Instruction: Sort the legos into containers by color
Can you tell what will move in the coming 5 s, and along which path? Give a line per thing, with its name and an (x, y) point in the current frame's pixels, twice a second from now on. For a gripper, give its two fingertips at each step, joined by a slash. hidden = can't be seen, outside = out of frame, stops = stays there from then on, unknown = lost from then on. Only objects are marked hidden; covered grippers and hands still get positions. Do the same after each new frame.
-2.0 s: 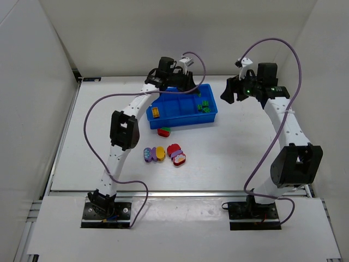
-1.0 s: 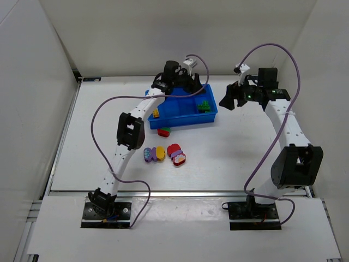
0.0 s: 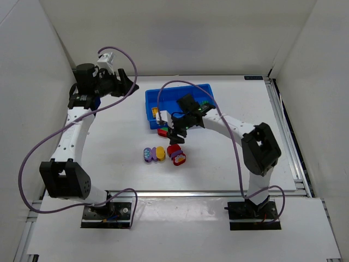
rounded green lego: (166, 129) hidden hidden hidden hidden (154, 139) stops
red lego brick: (163, 133) (163, 133) (163, 133) (162, 135) (159, 139) (158, 141) (158, 139) (158, 139) hidden hidden (156, 136)
robot's left gripper: (127, 85)/(138, 86) (122, 87)/(133, 88) (122, 86)/(133, 88) (122, 88)/(133, 89) (123, 90)/(134, 91) (123, 90)/(134, 91) (124, 94)/(134, 95) stops
robot's right gripper: (170, 144)/(169, 133) (166, 137)/(169, 127) (166, 140)/(170, 130) (165, 139)/(169, 130) (158, 140)/(162, 130) (153, 144)/(156, 135) (156, 132)/(164, 124) (153, 143)/(160, 133) (159, 145)/(165, 136) (160, 145)/(166, 137) (159, 142)/(163, 135)

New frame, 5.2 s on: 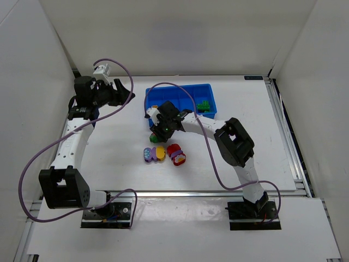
rounded green lego: (154, 139) (153, 141) (154, 136) (155, 130) (154, 127) (153, 128) (151, 129) (150, 129) (150, 131) (150, 136) (151, 141)
red lego brick: (156, 136) (155, 137) (156, 133) (157, 127) (157, 125) (156, 126) (154, 126) (153, 127) (152, 128) (152, 132) (151, 137)
robot's left gripper: (123, 94)/(134, 94) (124, 98)/(135, 98) (127, 112)/(138, 119) (137, 127)/(140, 143) (143, 127)/(142, 140) (148, 123)/(146, 137) (148, 123)/(147, 134) (149, 125)/(148, 133) (150, 126)/(149, 134) (154, 134)/(153, 142) (155, 138)/(153, 146)
robot's right gripper: (159, 141)/(162, 136) (159, 140)/(161, 138) (164, 130)/(166, 129) (161, 124)/(162, 123) (163, 129)/(163, 128) (158, 129)/(158, 128) (156, 131)/(156, 130) (154, 130)/(155, 129) (155, 130)/(155, 129) (152, 133)/(152, 133) (153, 139)/(154, 137)

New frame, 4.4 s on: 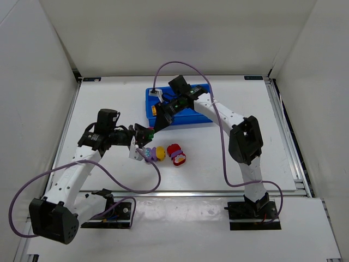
rounded green lego: (150, 135) (151, 140) (150, 138) (143, 113) (136, 101) (135, 100) (135, 101) (135, 102) (136, 104) (137, 106) (136, 107)
red lego brick: (152, 130) (151, 135) (150, 136) (144, 119) (136, 105) (135, 104) (134, 105) (135, 106) (135, 108) (136, 110) (135, 111)
robot's left gripper: (154, 132)/(153, 139) (154, 136)/(153, 143) (155, 137)/(154, 146) (143, 109)/(147, 113) (132, 99)/(135, 95) (131, 101)/(133, 95) (130, 103)/(132, 96) (131, 102)/(132, 96) (132, 106)/(134, 99) (133, 108)/(135, 102) (133, 109)/(135, 103)
robot's right gripper: (153, 132)/(153, 131) (152, 136)/(152, 136) (163, 141)/(168, 137) (168, 133)/(171, 125) (154, 132)/(160, 119) (147, 112)/(155, 101) (137, 113)/(144, 101) (136, 118)/(141, 107) (133, 115)/(137, 105) (133, 116)/(136, 106) (134, 114)/(136, 108)

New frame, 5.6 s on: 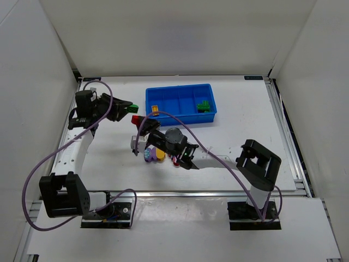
rounded green lego: (133, 109) (127, 106) (130, 90) (137, 89) (141, 90) (149, 89) (174, 88) (199, 94) (201, 96) hidden hidden
red lego brick: (138, 120) (143, 117) (187, 89) (189, 102) (189, 107) (191, 110) stops
robot's left gripper: (130, 109)/(131, 103) (124, 106)/(126, 100) (125, 86)/(130, 85) (131, 83)/(138, 84) (134, 83)/(141, 84) (143, 83)/(149, 85) (172, 83)/(176, 84) (198, 90)/(202, 92) (200, 91)/(204, 93) (198, 82)/(207, 86) (147, 43)/(160, 46)
robot's right gripper: (136, 123)/(138, 117) (142, 123)/(144, 117) (185, 91)/(190, 88) (185, 102)/(190, 102) (185, 105)/(190, 105) (179, 104)/(190, 103) (211, 86)/(226, 81) (226, 102)/(239, 100) (226, 106)/(239, 104) (223, 106)/(235, 104) (185, 135)/(190, 121)

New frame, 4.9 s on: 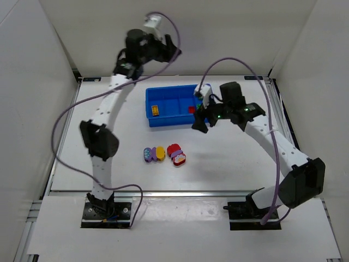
rounded yellow lego: (160, 153) (160, 153) (160, 153) (160, 153) hidden hidden hidden (157, 132) (150, 130) (147, 133) (146, 133)
purple butterfly lego stack: (150, 154) (150, 154) (150, 154) (150, 154) (150, 154) (150, 154) (151, 145) (148, 130) (142, 127) (137, 130) (135, 129)
robot's left gripper: (168, 48)/(180, 51) (109, 74)/(126, 75) (104, 97)/(122, 99) (105, 99)/(122, 100) (105, 101)/(123, 102) (109, 110)/(126, 110) (116, 126)/(126, 121) (126, 133)/(130, 127) (128, 129)/(132, 122) (130, 129)/(133, 123) (132, 128)/(133, 124)
robot's right gripper: (192, 127)/(199, 115) (169, 159)/(170, 144) (162, 160)/(162, 144) (160, 164)/(159, 148) (161, 163)/(160, 148) (159, 159)/(159, 148) (161, 153)/(162, 142) (155, 136)/(159, 124) (150, 137)/(153, 125) (146, 137)/(149, 126) (143, 137)/(146, 125)

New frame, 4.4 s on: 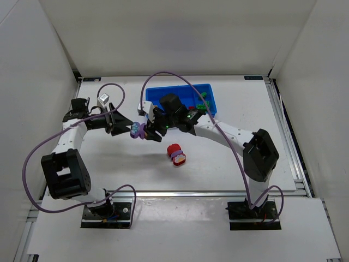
rounded yellow lego: (147, 133) (146, 133) (146, 133) (165, 130) (165, 100) (161, 102) (159, 104) (159, 102) (160, 100) hidden (161, 103)
purple butterfly lego stack: (138, 130) (136, 129) (134, 128) (124, 120) (123, 118) (122, 117) (123, 116) (123, 114) (130, 112) (141, 109) (142, 110)
robot's left gripper: (130, 129)/(133, 123) (131, 128)/(133, 124) (129, 128)/(131, 124) (120, 119)/(122, 116) (119, 118)/(121, 115) (118, 117)/(120, 114) (117, 116)/(120, 113) (117, 115)/(119, 112) (129, 111)/(130, 109) (139, 107)/(140, 107) (140, 107)/(140, 107)
robot's right gripper: (146, 138)/(149, 126) (143, 136)/(146, 124) (145, 137)/(149, 125) (165, 134)/(170, 123) (166, 102)/(172, 92) (157, 109)/(163, 100) (154, 111)/(161, 100) (154, 104)/(159, 94) (153, 109)/(153, 108) (147, 107)/(147, 107) (141, 112)/(142, 112)

